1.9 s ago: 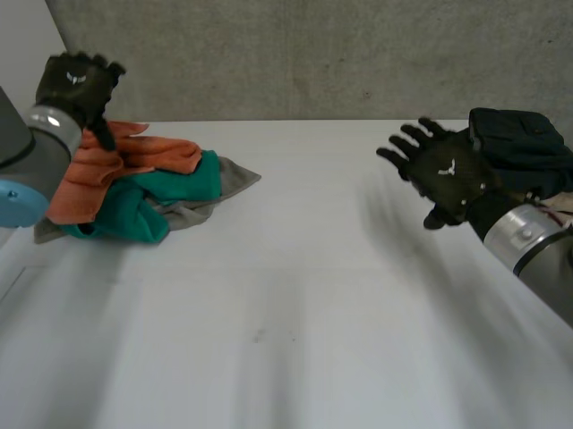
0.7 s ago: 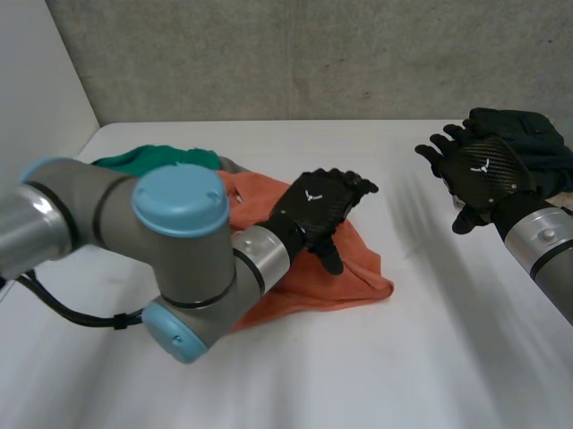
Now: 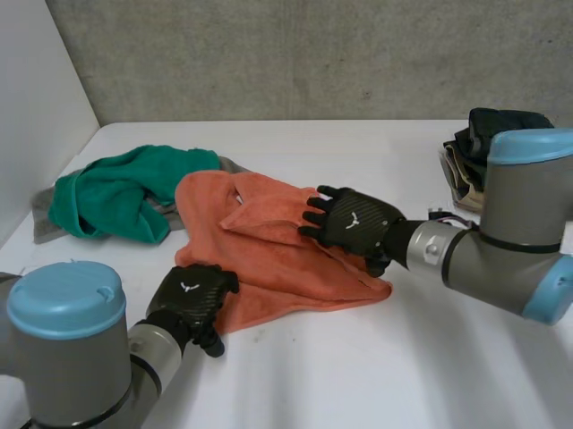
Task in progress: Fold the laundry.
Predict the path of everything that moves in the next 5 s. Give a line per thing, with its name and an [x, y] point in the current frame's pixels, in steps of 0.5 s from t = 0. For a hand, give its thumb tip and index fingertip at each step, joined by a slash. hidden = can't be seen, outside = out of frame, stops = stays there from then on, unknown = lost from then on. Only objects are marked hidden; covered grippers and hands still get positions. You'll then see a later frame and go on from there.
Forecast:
orange towel: [271, 250] [271, 250] [271, 244] [271, 247] [287, 203] [299, 219] [302, 240] [304, 228] [318, 199] [322, 129] [315, 179]
left robot hand: [218, 352]/[236, 289] [220, 332]/[235, 284] [216, 303]/[227, 280] [198, 293]/[211, 268] [150, 191]/[158, 164] [158, 181]/[165, 156] [169, 183]/[176, 162] [163, 156]/[170, 136] [163, 120]/[169, 100] [144, 43]/[150, 31] [162, 173]/[168, 152]
right robot hand: [374, 273]/[299, 231] [377, 300]/[302, 257] [370, 263]/[298, 212] [337, 258]/[276, 229] [405, 180]/[371, 151] [433, 219]/[398, 169] [438, 282]/[407, 228] [446, 276]/[429, 244] [473, 192]/[456, 169] [499, 79]/[484, 54] [445, 197]/[424, 164]

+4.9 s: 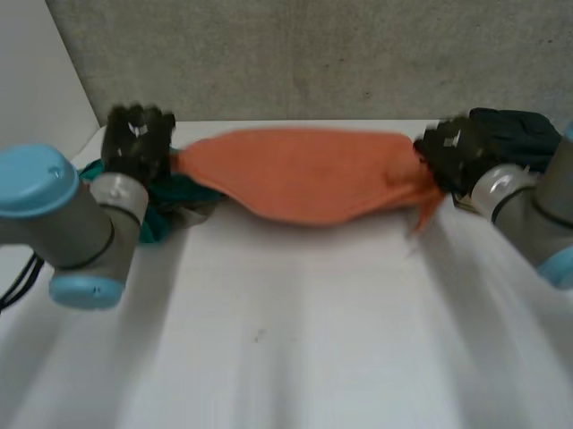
orange towel: [312, 175] [327, 192] [336, 202] [334, 199] [322, 185] [320, 197] [329, 126] [310, 177] [317, 259] [311, 110] [291, 109]
left robot hand: [163, 174]/[169, 154] [158, 168]/[164, 147] [154, 163]/[160, 141] [151, 155]/[157, 133] [116, 162]/[121, 142] [116, 162]/[122, 142] [131, 105]/[137, 83] [135, 218]/[144, 192] [129, 275]/[144, 249] outside [122, 145]/[128, 119]
right robot hand: [443, 188]/[421, 156] [452, 236]/[439, 193] [459, 272]/[446, 221] [461, 274]/[442, 233] [518, 201]/[507, 180] [540, 159]/[527, 137] [506, 110]/[490, 80] [480, 193]/[458, 160] [501, 262]/[472, 231] outside [463, 116]/[443, 80]

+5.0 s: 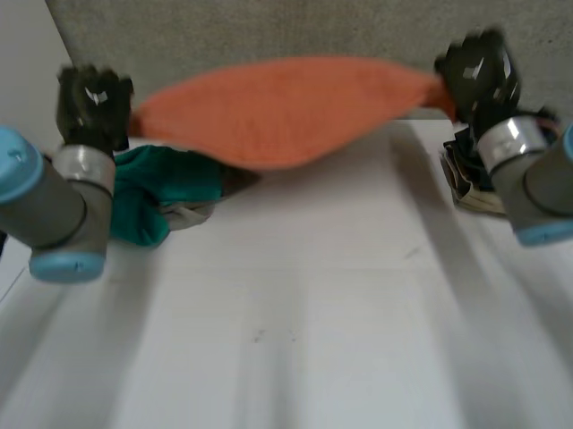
orange towel: [291, 109] [295, 282] [304, 264] [309, 256] [309, 256] [309, 263] [310, 271] [310, 277] [316, 278] [297, 281] [278, 284]
left robot hand: [122, 145]/[128, 119] [83, 393]/[109, 357] [121, 293]/[136, 266] [165, 223]/[167, 168] [158, 237]/[176, 153] [152, 245]/[170, 158] [146, 254]/[164, 164] [150, 256]/[170, 162] [205, 262]/[233, 167] [192, 254]/[213, 157] [194, 273]/[204, 183]
right robot hand: [463, 116]/[443, 80] [543, 313]/[500, 273] [483, 247]/[454, 214] [441, 200]/[419, 156] [503, 273]/[472, 222] [415, 304]/[378, 261] [326, 335]/[284, 301] [279, 336]/[232, 291] [390, 284]/[354, 229] [337, 316]/[283, 260] [287, 333]/[230, 264]

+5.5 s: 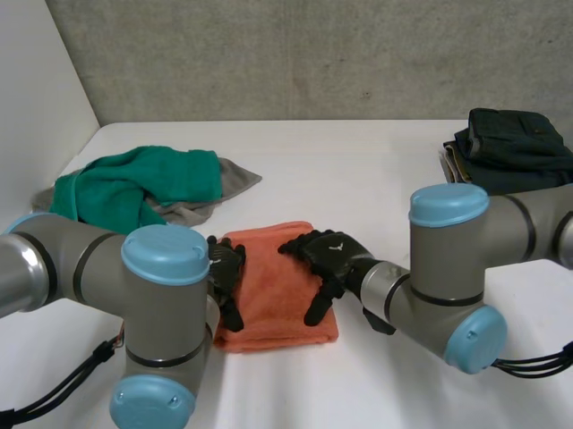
orange towel: [274, 288] [273, 284] [271, 280] [271, 276] [273, 269] [275, 262] [276, 257] [274, 243] [488, 67] [517, 134] [517, 135]
left robot hand: [237, 327]/[243, 250] [254, 301]/[276, 220] [270, 275]/[309, 190] [282, 253]/[335, 164] [278, 246]/[329, 156] [274, 240]/[324, 147] [270, 234]/[319, 140] [269, 234]/[318, 139] [276, 200]/[327, 97] [293, 220]/[350, 115] [300, 154]/[354, 19]
right robot hand: [310, 322]/[280, 250] [305, 321]/[274, 257] [301, 320]/[269, 263] [299, 319]/[266, 267] [309, 313]/[276, 263] [319, 308]/[286, 259] [324, 301]/[291, 252] [320, 265]/[291, 227] [524, 89]/[514, 49] [571, 163]/[552, 130] outside

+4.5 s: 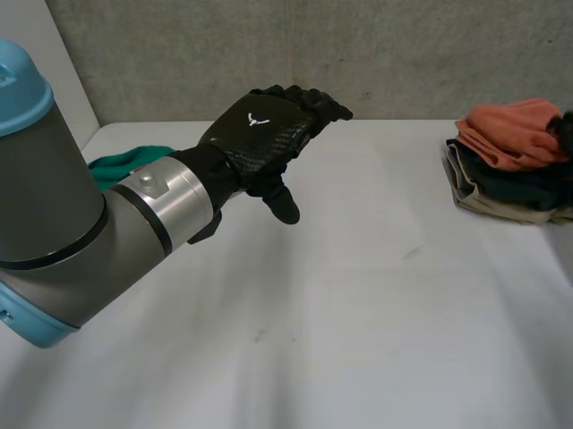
green towel: [133, 191] [133, 191] [138, 193] [206, 153] [311, 231] [358, 297] [347, 232] [316, 198] [300, 224] [298, 249] [300, 262]
left robot hand: [293, 220]/[350, 115] [300, 154]/[354, 19] [148, 200]/[168, 128] [181, 170]/[197, 110] [259, 220]/[288, 156] [281, 295]/[315, 228] [265, 220]/[287, 165] [249, 193]/[270, 149] [221, 241]/[246, 176] [208, 264]/[226, 197] [223, 252]/[231, 189]
right robot hand: [571, 163]/[552, 130] outside [415, 249]/[371, 171] [432, 240]/[392, 160] [438, 246]/[400, 164] [430, 292]/[390, 215] [435, 231]/[401, 181] [429, 204]/[399, 164] [427, 255]/[394, 214] [432, 277]/[395, 236] [429, 296]/[389, 254]

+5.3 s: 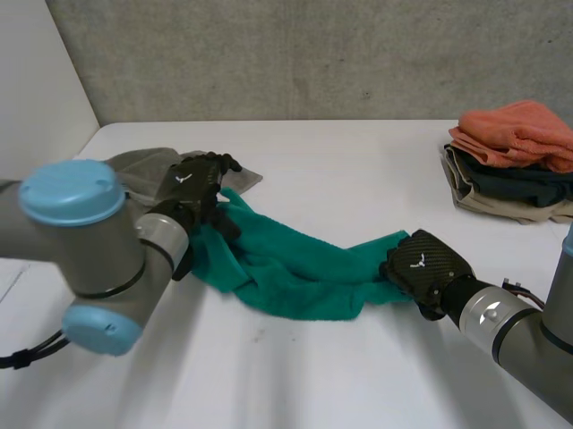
green towel: [303, 266] [313, 272] [315, 274] [313, 256] [294, 137] [300, 170] [309, 222] [310, 222] [364, 206] [409, 204] [391, 240]
left robot hand: [236, 235]/[239, 168] [214, 240]/[214, 208] [228, 282]/[235, 248] [212, 243]/[221, 213] [195, 133]/[206, 99] [192, 200]/[211, 143] [179, 287]/[198, 228] [174, 281]/[188, 251] [124, 195]/[133, 174] [102, 157]/[112, 129] [188, 249]/[199, 216]
right robot hand: [427, 314]/[383, 272] [432, 259]/[376, 181] [371, 291]/[321, 237] [361, 226]/[337, 197] [401, 128]/[379, 88] [411, 189]/[383, 145] [410, 248]/[384, 209] [411, 247]/[389, 211] [472, 195]/[440, 158] [519, 160]/[480, 122] [482, 206]/[450, 172]

